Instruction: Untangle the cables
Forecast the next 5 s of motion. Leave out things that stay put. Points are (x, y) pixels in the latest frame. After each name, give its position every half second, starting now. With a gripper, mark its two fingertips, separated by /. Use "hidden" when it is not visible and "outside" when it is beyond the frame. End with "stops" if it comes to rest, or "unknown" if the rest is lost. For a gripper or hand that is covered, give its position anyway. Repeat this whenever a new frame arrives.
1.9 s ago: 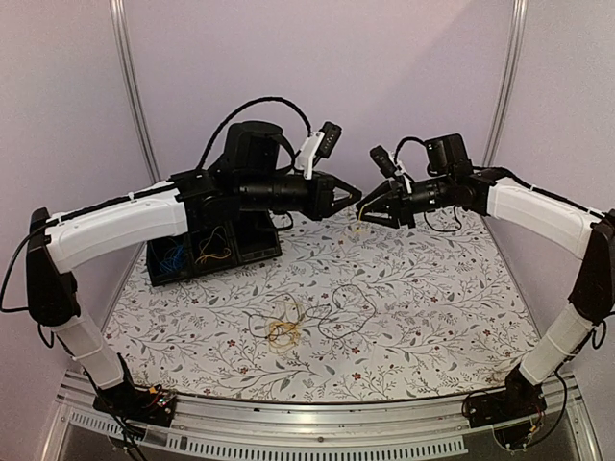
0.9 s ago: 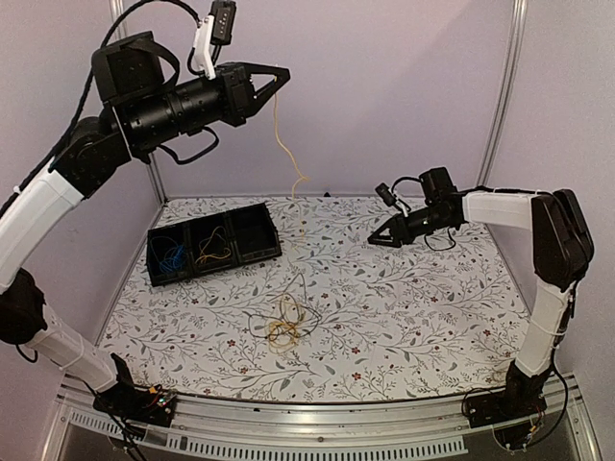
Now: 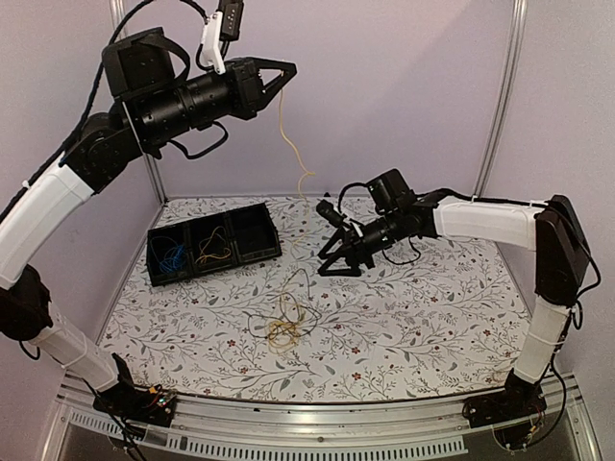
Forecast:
yellow cable: (299, 175) (304, 177) (277, 157) (241, 118) (245, 212) (220, 191) (206, 219) (201, 239) (201, 242) (207, 244) (210, 248)
black cable: (301, 303) (303, 307) (302, 306) (318, 309) stops
robot's left gripper: (293, 69)/(294, 69) (295, 64)/(296, 64) (264, 29)/(265, 29) (233, 41)/(234, 41) (211, 107)/(212, 107) (201, 114)/(202, 114) (196, 139)/(197, 139) (193, 176)/(194, 176) (174, 191)/(175, 190) (200, 216)/(201, 216) (216, 231)/(217, 231)
robot's right gripper: (320, 273)/(321, 257) (310, 288)/(307, 274) (316, 288)/(316, 287) (339, 291)/(342, 286) (360, 272)/(365, 254) (366, 279)/(373, 259) (367, 282)/(374, 261) (367, 284)/(374, 262) (368, 285)/(374, 263) (369, 286)/(375, 264) (369, 291)/(375, 270)

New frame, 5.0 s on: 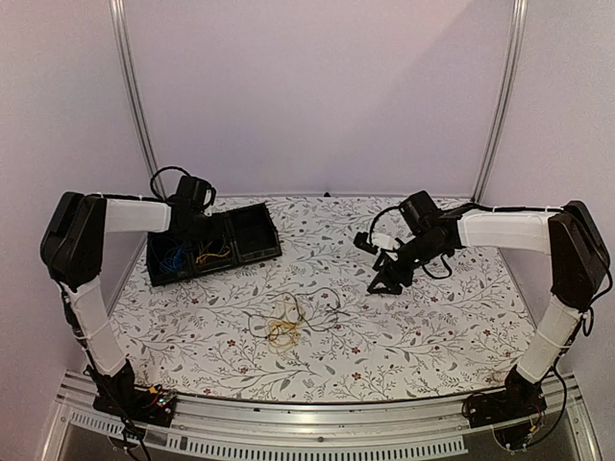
yellow cable: (283, 330) (283, 330) (283, 330) (283, 330) (283, 330) (283, 330) (283, 330) (283, 330) (283, 330) (283, 330) (289, 314)
black cable: (281, 319) (281, 319) (281, 319) (281, 319) (281, 319) (281, 319) (281, 319) (281, 319) (281, 319) (283, 312) (297, 254)
robot's left gripper: (216, 231)/(217, 231) (210, 234)/(218, 234) (188, 209)/(220, 210) (165, 169)/(200, 171) (166, 193)/(181, 184) (186, 186)/(196, 180) (189, 187)/(200, 181) (190, 187)/(200, 181) (190, 186)/(200, 181) (209, 184)/(221, 182) (263, 218)/(283, 236)
robot's right gripper: (369, 291)/(375, 270) (369, 296)/(375, 275) (369, 289)/(375, 267) (341, 213)/(347, 190) (303, 296)/(304, 278) (293, 301)/(294, 284) (297, 303)/(296, 286) (284, 293)/(284, 278) (285, 296)/(285, 291) (287, 291)/(287, 291) (307, 197)/(307, 197)

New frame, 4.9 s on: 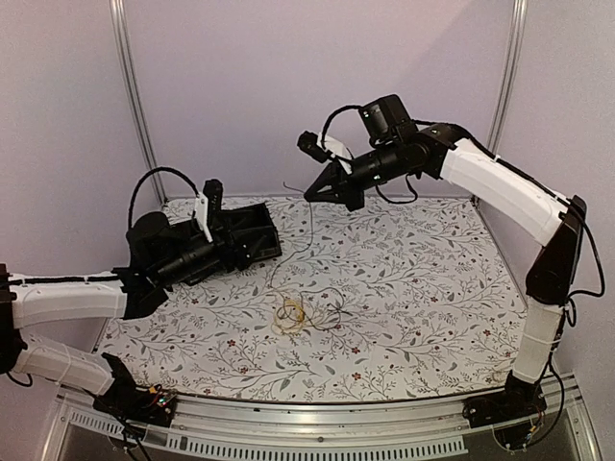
yellow cable: (289, 314) (291, 314) (302, 309) (308, 306) stops
black cable: (296, 259) (307, 219) (386, 162) (382, 190) (362, 238) (356, 251) (344, 244) (293, 197) (244, 178) (246, 212) (249, 230)
robot's left gripper: (252, 213)/(271, 229) (312, 253)/(318, 257) (319, 274)/(322, 275) (310, 278)/(321, 284) (325, 242)/(342, 255) (359, 243)/(370, 254) (364, 244)/(365, 244) (298, 127)/(299, 127) (244, 122)/(244, 122) (252, 168)/(253, 168) (258, 196)/(259, 196)
robot's right gripper: (306, 200)/(306, 200) (317, 144)/(317, 144) (430, 27)/(430, 26) (406, 107)/(406, 107) (380, 200)/(380, 200) (374, 203)/(374, 202) (374, 214)/(376, 202) (396, 227)/(403, 212) (394, 232)/(401, 216) (393, 240)/(399, 225) (392, 250)/(398, 236)

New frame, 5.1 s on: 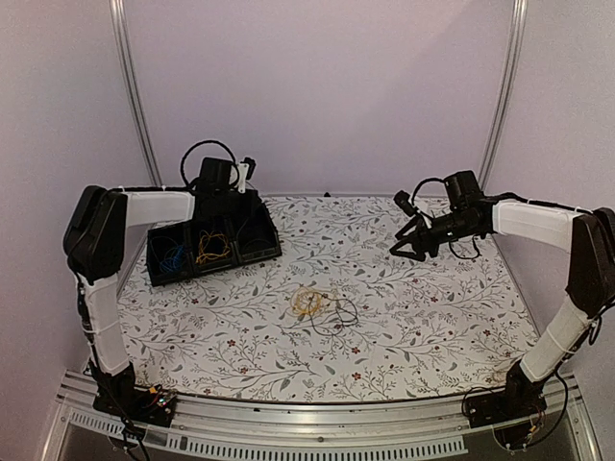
black cable: (332, 313) (332, 313) (332, 313) (332, 313) (332, 313) (332, 313) (332, 313) (332, 315) (333, 305) (333, 289) (350, 240)
robot's left gripper: (258, 202)/(259, 202) (257, 225)/(258, 225) (267, 219)/(268, 219) (256, 227)/(259, 227) (236, 190)/(250, 190) (287, 229)/(299, 237) (288, 300)/(300, 307) (299, 301)/(310, 305) (301, 306)/(311, 309) (305, 308)/(312, 310) (304, 305)/(308, 307)
robot's right gripper: (392, 251)/(398, 237) (391, 252)/(397, 238) (391, 253)/(396, 240) (391, 254)/(396, 241) (391, 254)/(396, 241) (388, 258)/(391, 246) (364, 318)/(364, 303) (355, 331)/(354, 317) (351, 323)/(351, 322) (350, 274)/(350, 274) (370, 190)/(370, 190)

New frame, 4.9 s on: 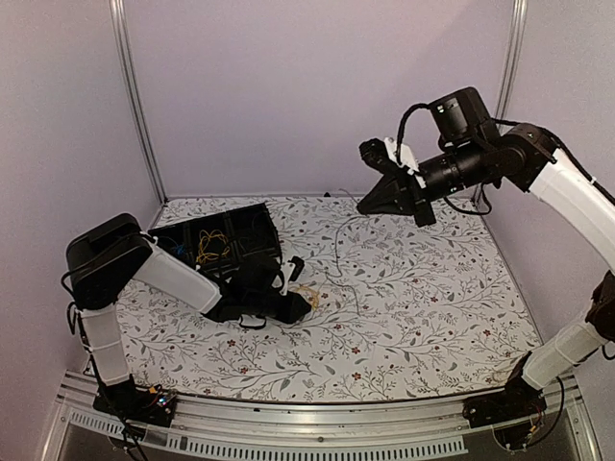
black cable: (345, 249) (381, 183) (366, 240) (350, 256) (344, 254) (347, 254) (343, 256) (340, 259) (312, 228) (274, 183) (250, 178)
robot's left gripper: (304, 306)/(308, 308) (303, 302)/(311, 304) (302, 271)/(313, 280) (307, 227)/(318, 243) (336, 220)/(347, 233) (347, 224)/(349, 226) (351, 215)/(358, 223) (358, 231)/(359, 231) (314, 161)/(315, 161) (268, 111)/(269, 112) (247, 125)/(247, 126)
robot's right gripper: (361, 209)/(361, 209) (417, 100)/(417, 100) (378, 185)/(378, 185) (364, 200)/(364, 200) (361, 202)/(361, 201) (361, 202)/(361, 202) (363, 206)/(363, 205) (363, 205)/(363, 204) (384, 282)/(384, 258) (380, 311)/(381, 292) (382, 307)/(385, 288)

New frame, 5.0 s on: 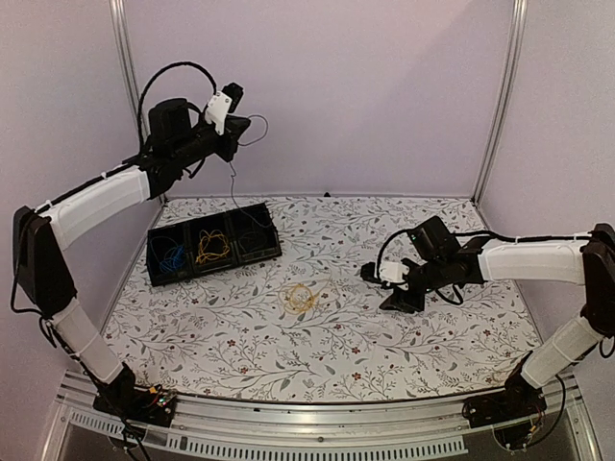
black cable: (249, 176) (258, 208) (258, 220) (252, 226) (250, 232) stops
robot's left gripper: (246, 123)/(247, 124) (262, 177)/(263, 178) (260, 199)/(261, 199) (243, 222)/(243, 222) (239, 215)/(240, 216) (244, 225)/(251, 228) (235, 197)/(249, 203) (270, 246)/(280, 251) (285, 286)/(299, 292) (290, 291)/(304, 297) (293, 287)/(308, 293)
robot's right gripper: (382, 307)/(385, 287) (385, 309)/(387, 289) (386, 308)/(388, 288) (386, 307)/(389, 288) (387, 307)/(389, 288) (387, 307)/(389, 288) (386, 309)/(389, 289) (357, 270)/(364, 253) (333, 278)/(341, 267) (329, 271)/(332, 269) (329, 267)/(330, 267)

